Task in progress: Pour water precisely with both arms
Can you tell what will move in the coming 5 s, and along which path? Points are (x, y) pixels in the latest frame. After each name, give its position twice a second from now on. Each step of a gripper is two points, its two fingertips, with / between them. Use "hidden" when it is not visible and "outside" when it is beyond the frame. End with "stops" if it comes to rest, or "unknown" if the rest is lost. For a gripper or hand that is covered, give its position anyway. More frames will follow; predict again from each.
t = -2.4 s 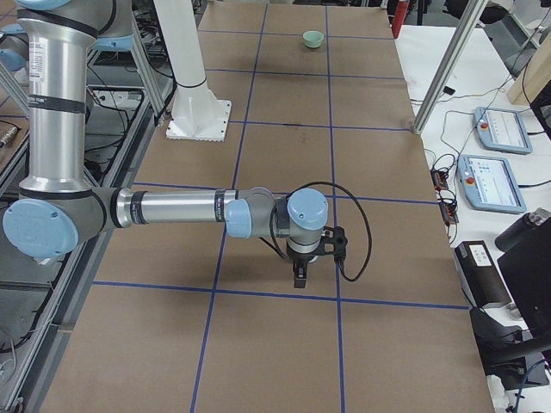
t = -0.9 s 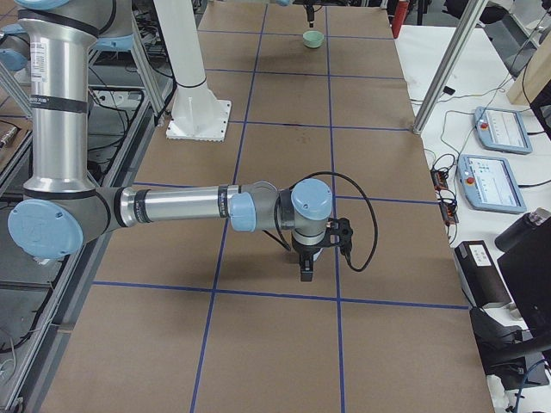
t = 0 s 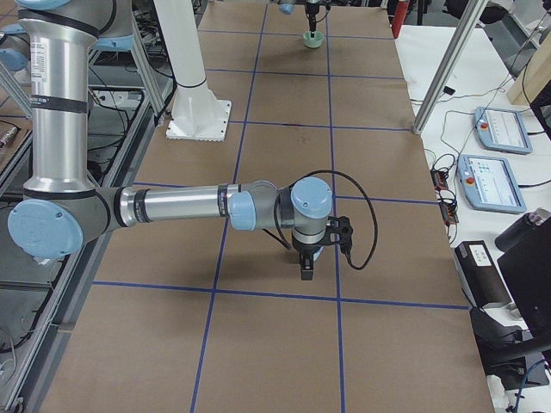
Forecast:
pale green bowl: (313, 39) (317, 33) (321, 31) (324, 59) (327, 88) (329, 113) (324, 121) stops
robot's left gripper: (310, 36)/(312, 40) (310, 37)/(310, 38) (319, 27)/(319, 27) (329, 36)/(330, 36) (326, 82)/(326, 82) (323, 109)/(323, 109) (317, 115)/(318, 116) (320, 108)/(325, 113) (326, 94)/(336, 101) (323, 90)/(333, 96) (321, 88)/(331, 95)
robot's right gripper: (305, 245)/(306, 274) (306, 243)/(307, 273) (307, 240)/(309, 269) (309, 237)/(312, 267) (312, 238)/(314, 267) (312, 239)/(314, 268) (312, 240)/(314, 269) (317, 235)/(319, 264) (313, 237)/(312, 264) (298, 223)/(293, 245) (293, 218)/(285, 238)

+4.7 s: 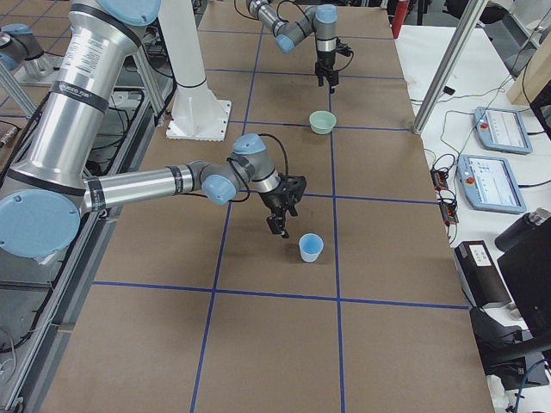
light blue cup: (311, 247) (311, 247) (311, 247) (311, 247) (311, 247) (311, 247) (311, 247) (311, 247) (314, 246) (318, 244) (323, 243)
robot's right gripper: (295, 218)/(288, 238) (295, 221)/(287, 241) (296, 227)/(288, 247) (300, 231)/(292, 250) (303, 235)/(296, 253) (305, 240)/(299, 258) (307, 240)/(302, 259) (311, 242)/(306, 261) (315, 241)/(309, 260) (318, 244)/(312, 262) (329, 241)/(325, 256)

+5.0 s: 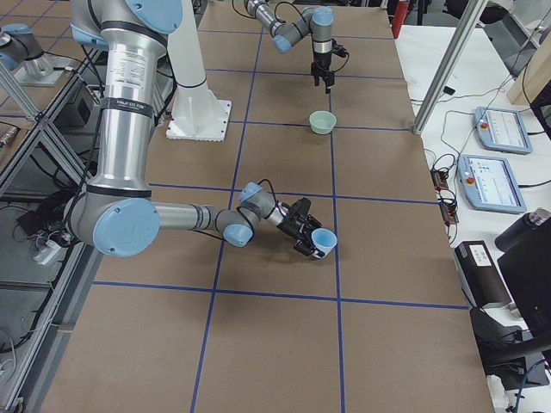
light blue cup: (323, 243) (338, 207) (351, 172) (339, 150) (327, 128) (317, 116) (312, 119) (309, 120) (308, 118) stops
robot's left gripper: (318, 88)/(328, 95) (319, 80)/(327, 87) (319, 65)/(325, 72) (319, 51)/(323, 59) (321, 41)/(324, 49) stops
robot's right gripper: (329, 241)/(325, 256) (346, 214)/(345, 230) (352, 168)/(359, 181) (342, 134)/(353, 144) (323, 114)/(333, 123) (308, 118)/(319, 127) (305, 121)/(315, 128) (307, 117)/(317, 124) stops

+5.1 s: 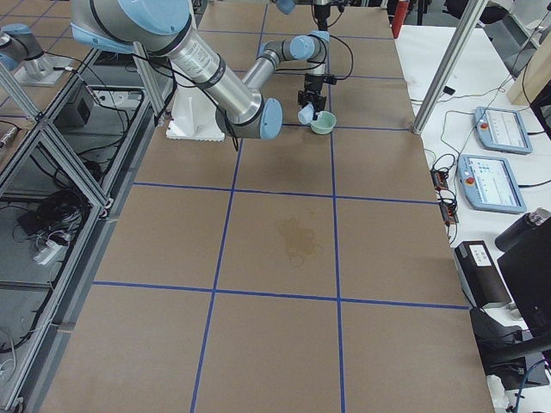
light blue cup: (307, 114) (305, 114) (305, 110) (313, 105) (324, 100) (322, 142) (318, 187) (314, 231) (312, 243) (311, 253) (309, 256)
robot's right gripper: (303, 118)/(314, 122) (302, 117)/(313, 121) (302, 111)/(313, 116) (309, 101)/(319, 108) (321, 100)/(329, 110) (333, 137)/(333, 149) (328, 181)/(323, 196) (322, 228)/(318, 245) (320, 248)/(317, 264) (317, 250)/(316, 267) (314, 253)/(313, 270)

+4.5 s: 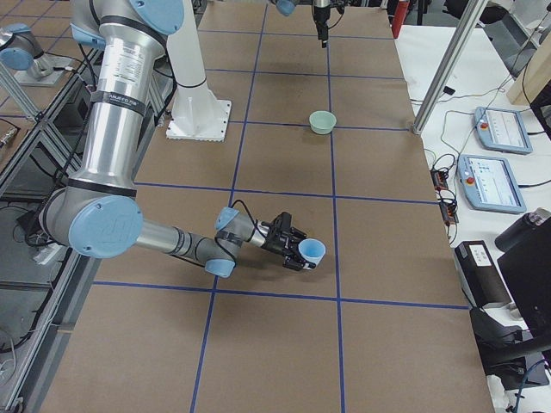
robot's left gripper: (320, 42)/(323, 49) (320, 42)/(323, 50) (320, 42)/(323, 49) (320, 42)/(324, 50) (320, 42)/(324, 50) (320, 42)/(324, 50) (320, 42)/(324, 50) (320, 42)/(323, 50) (321, 43)/(324, 50) (325, 57)/(329, 64) (323, 83)/(327, 91)
robot's right gripper: (317, 250)/(316, 267) (314, 253)/(314, 270) (312, 254)/(312, 271) (312, 255)/(311, 272) (312, 257)/(311, 274) (312, 255)/(311, 275) (312, 252)/(311, 274) (313, 249)/(313, 273) (326, 249)/(328, 275) (348, 248)/(353, 277) (347, 258)/(356, 288)

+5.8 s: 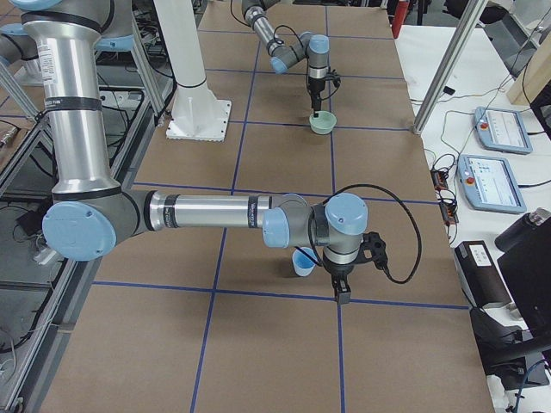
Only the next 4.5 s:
pale green bowl: (323, 122) (321, 123) (319, 120) (322, 97) (317, 72) (306, 55) (297, 51) (288, 51) (281, 56) (278, 59)
robot's left gripper: (314, 110)/(316, 118) (314, 117)/(315, 120) (317, 117)/(318, 118) (324, 98)/(324, 98) (315, 66)/(315, 67) (306, 52)/(306, 52) (296, 46)/(296, 47) (286, 50)/(286, 50) (279, 53)/(279, 53) (277, 49)/(278, 55)
robot's right gripper: (331, 268)/(339, 298) (330, 269)/(337, 299) (329, 269)/(336, 300) (328, 270)/(335, 300) (320, 266)/(327, 297) (322, 263)/(329, 293) stops

